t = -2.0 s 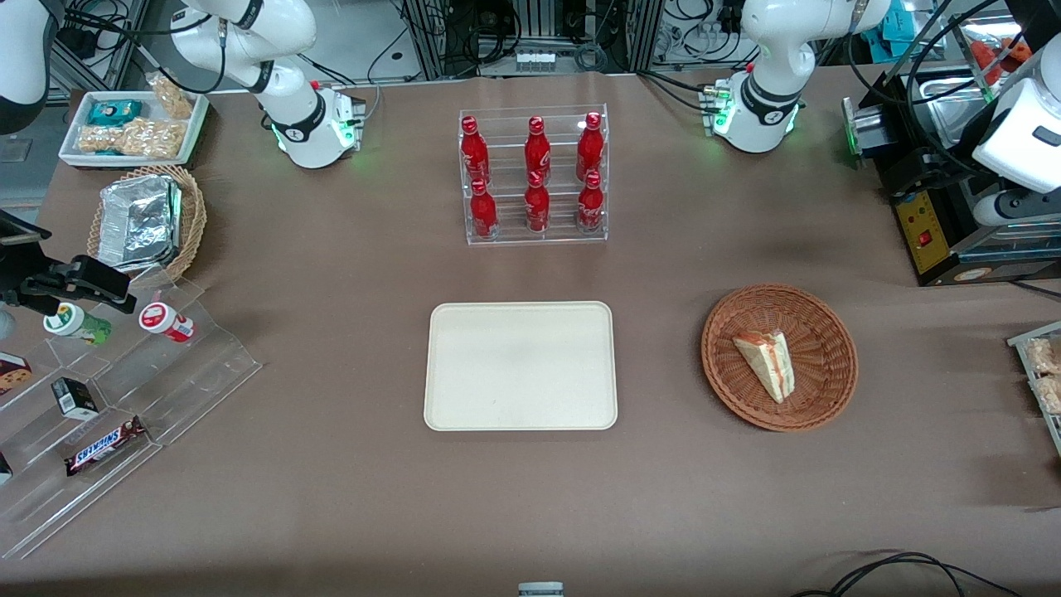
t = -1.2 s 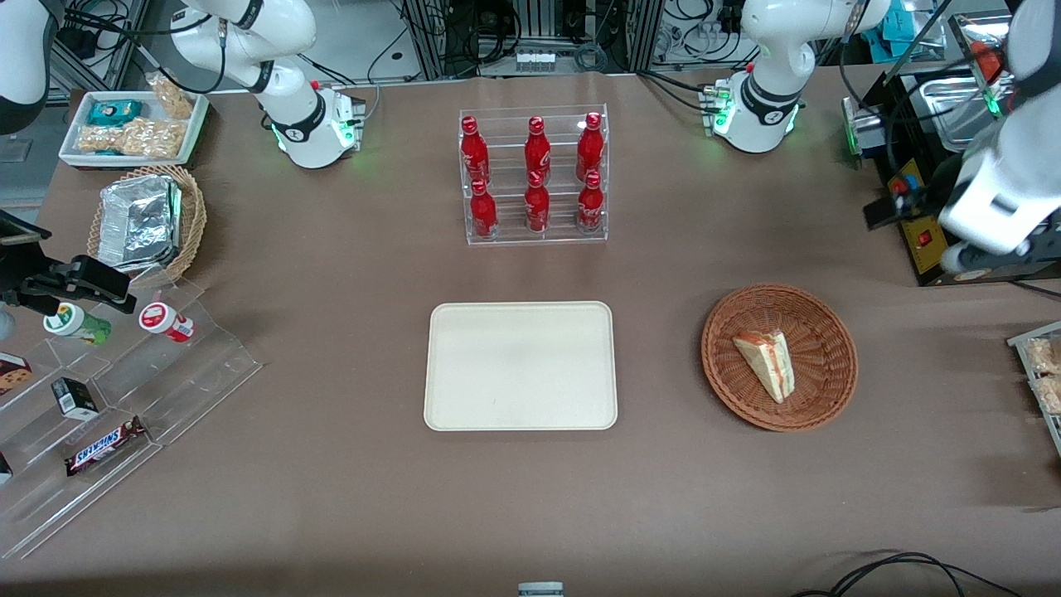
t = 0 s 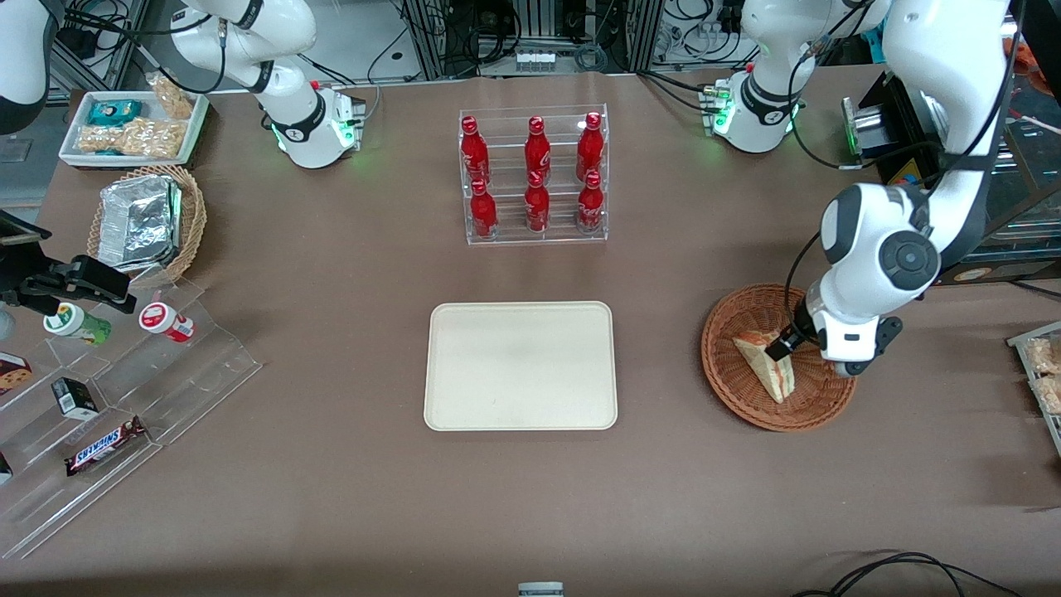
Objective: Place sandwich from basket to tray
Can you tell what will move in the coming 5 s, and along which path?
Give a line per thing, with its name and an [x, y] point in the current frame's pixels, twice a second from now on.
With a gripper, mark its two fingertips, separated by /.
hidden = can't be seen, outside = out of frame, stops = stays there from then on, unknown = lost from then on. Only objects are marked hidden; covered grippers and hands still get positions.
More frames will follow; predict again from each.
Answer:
triangular sandwich: [766, 363] [766, 363] [767, 363] [766, 366] [775, 374] [701, 361] [621, 351] [569, 362] [555, 366] [552, 363] [548, 359]
gripper: [771, 351]/[802, 320] [762, 362]/[791, 331] [763, 360]/[784, 335] [768, 351]/[773, 344] [778, 357]/[780, 355] [744, 352]/[747, 350] [637, 324]/[641, 323] [581, 337]/[585, 336] [564, 344]/[570, 341] [554, 337]/[562, 334] [554, 338]/[564, 334]

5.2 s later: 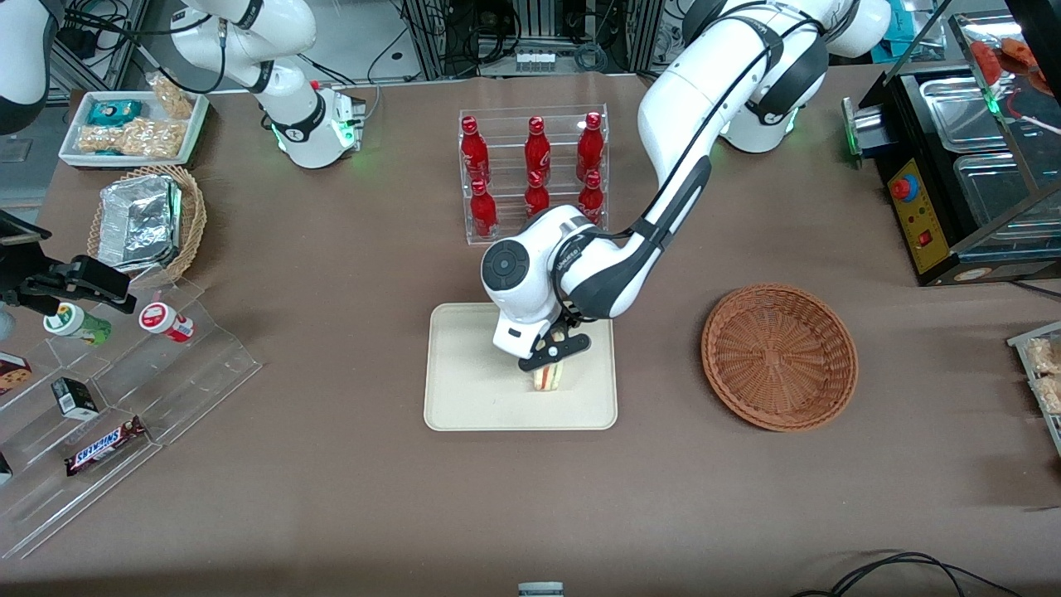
gripper: [553, 338]/[563, 334] [544, 341]/[556, 337] [532, 339]/[551, 334] [517, 342]/[560, 330] [540, 345]/[588, 326] [660, 281]/[721, 264] [831, 203]/[900, 185] [868, 182]/[935, 165] [881, 188]/[951, 176] [896, 191]/[963, 179] [908, 228]/[976, 215]

